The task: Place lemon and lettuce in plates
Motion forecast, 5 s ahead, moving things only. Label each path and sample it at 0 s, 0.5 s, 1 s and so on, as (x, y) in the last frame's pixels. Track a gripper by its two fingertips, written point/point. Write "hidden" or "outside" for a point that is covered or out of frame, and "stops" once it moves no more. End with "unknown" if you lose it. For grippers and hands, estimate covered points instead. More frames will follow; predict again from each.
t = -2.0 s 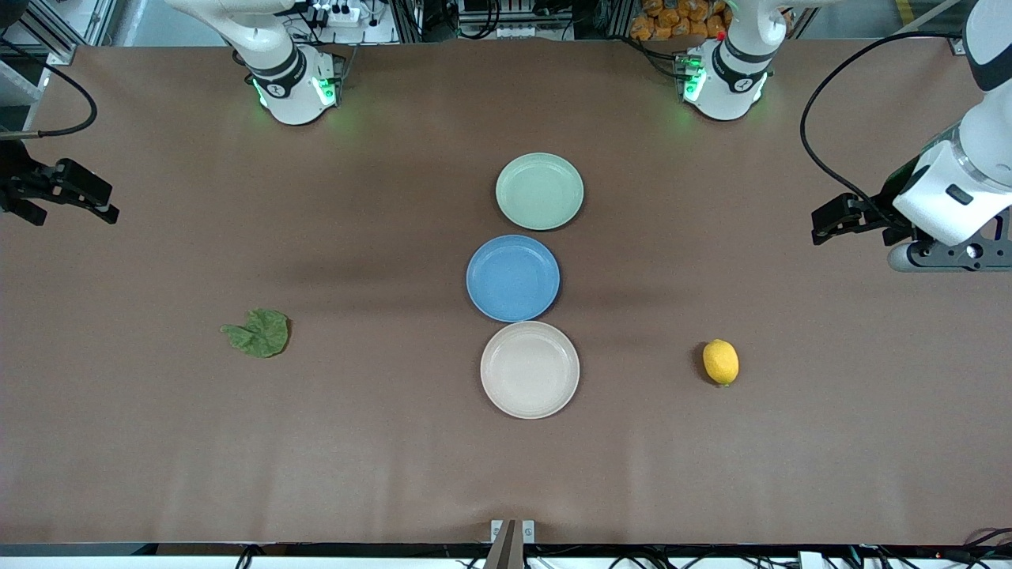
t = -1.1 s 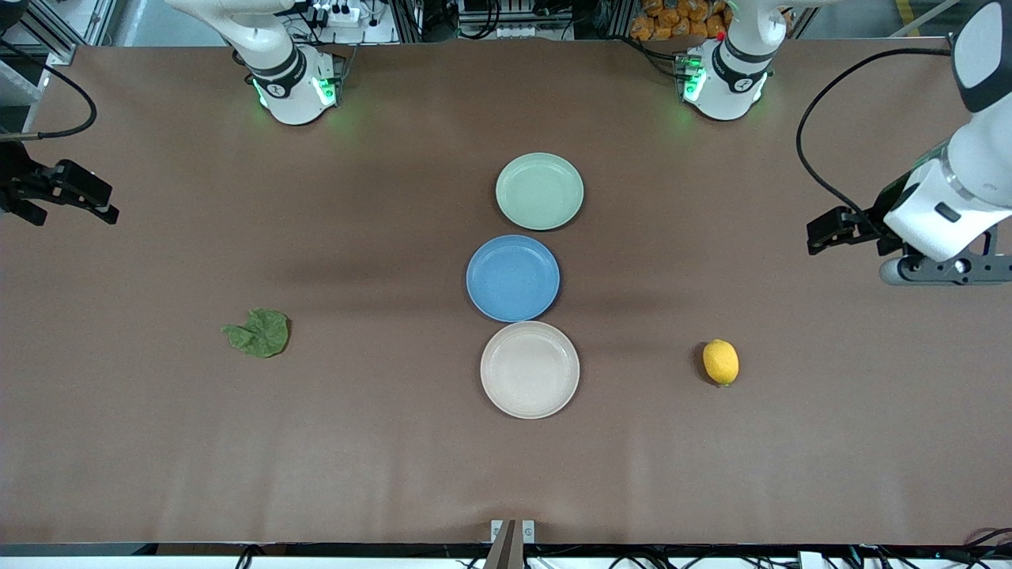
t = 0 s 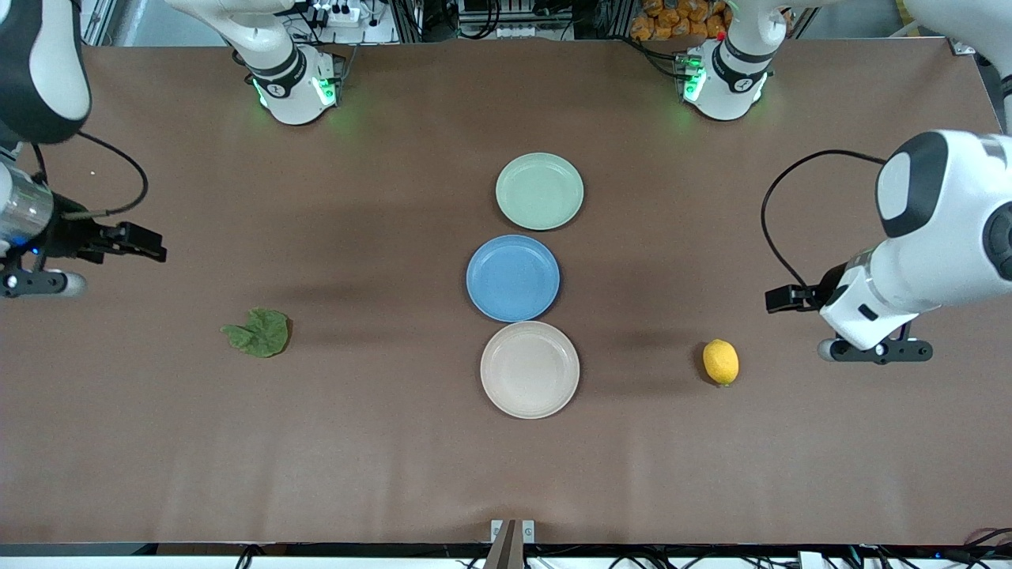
yellow lemon: (721, 362) (721, 362) (721, 362) (721, 362) (721, 362) (721, 362) (721, 362) (721, 362) (724, 356) (732, 354) (695, 360)
robot's left gripper: (771, 308)/(826, 308) (751, 336)/(802, 336) (729, 360)/(776, 360) (715, 364)/(758, 362) (696, 364)/(737, 362) (692, 365)/(733, 365) (693, 367)/(734, 368) (696, 368)/(729, 369) (702, 362)/(728, 363) (711, 364)/(739, 365) (681, 368)/(710, 371)
robot's right gripper: (104, 257)/(162, 255) (140, 300)/(191, 299) (165, 325)/(207, 331) (202, 332)/(238, 343) (225, 327)/(259, 343) (230, 325)/(263, 341) (227, 325)/(260, 340) (224, 325)/(257, 339) (231, 328)/(255, 338) (244, 334)/(246, 334) (252, 326)/(254, 326)

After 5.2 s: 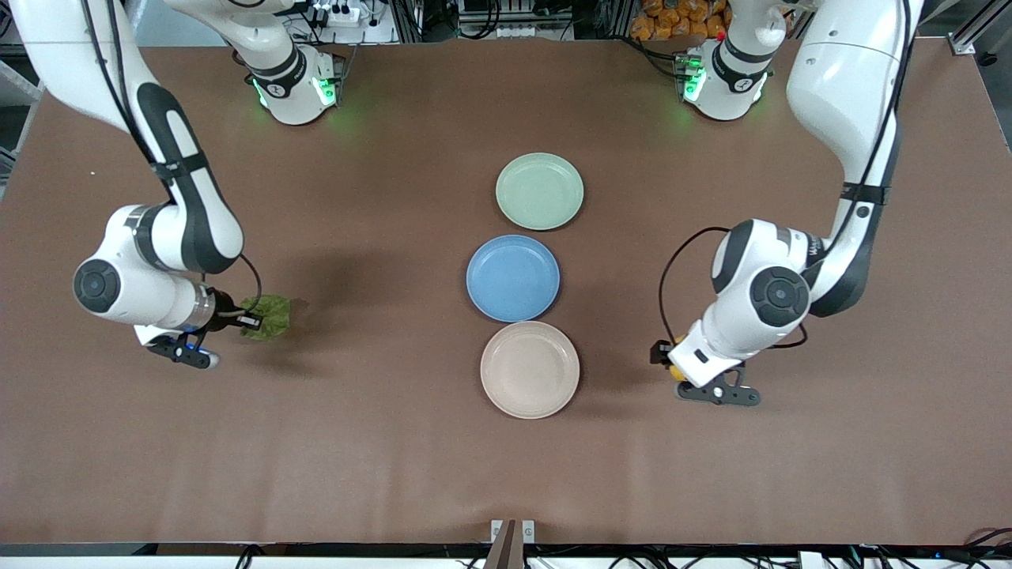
green lettuce leaf: (266, 316) (316, 288) (380, 258) (445, 232) (503, 215) (541, 198) (545, 192) (538, 190) (531, 188) stops
yellow lemon: (681, 362) (614, 356) (572, 356) (549, 358) stops
robot's left gripper: (663, 366)/(692, 369) (593, 356)/(622, 359) (550, 367)/(577, 369) (533, 367)/(559, 368) (524, 364)/(550, 365) (516, 365)/(557, 367) (529, 368)/(573, 370) (596, 369)/(643, 372) (689, 383)/(737, 388) (734, 387)/(781, 391) (771, 373)/(819, 374)
robot's right gripper: (257, 320)/(259, 320) (300, 290)/(302, 291) (376, 258)/(378, 259) (436, 232)/(437, 233) (501, 217)/(503, 218) (537, 194)/(538, 195) (542, 188)/(547, 191) (522, 181)/(551, 199) (480, 225)/(514, 246) (407, 278)/(441, 301) (303, 311)/(340, 331)

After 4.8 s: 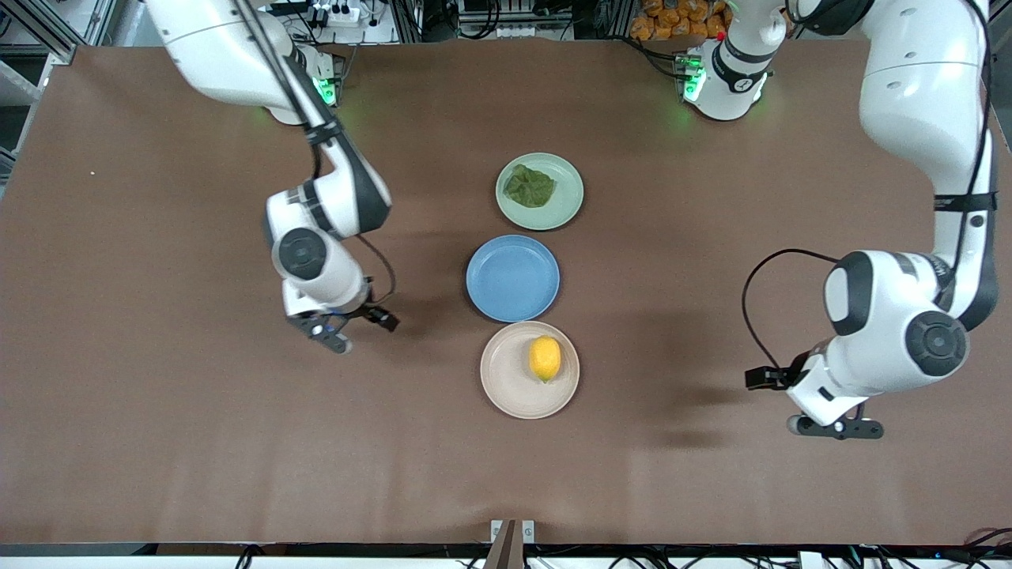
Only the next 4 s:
robot's left gripper: (750, 386)/(798, 388) (771, 339)/(820, 340) (785, 304)/(838, 306) (806, 282)/(865, 285) (834, 272)/(898, 276) (841, 258)/(907, 261) stops
robot's right gripper: (352, 302)/(388, 324) (259, 319)/(298, 335) (247, 319)/(285, 330) (243, 293)/(283, 299) (224, 279)/(265, 284) (196, 277)/(242, 281) (142, 259)/(196, 260) (85, 226)/(150, 223) (79, 198)/(145, 196)

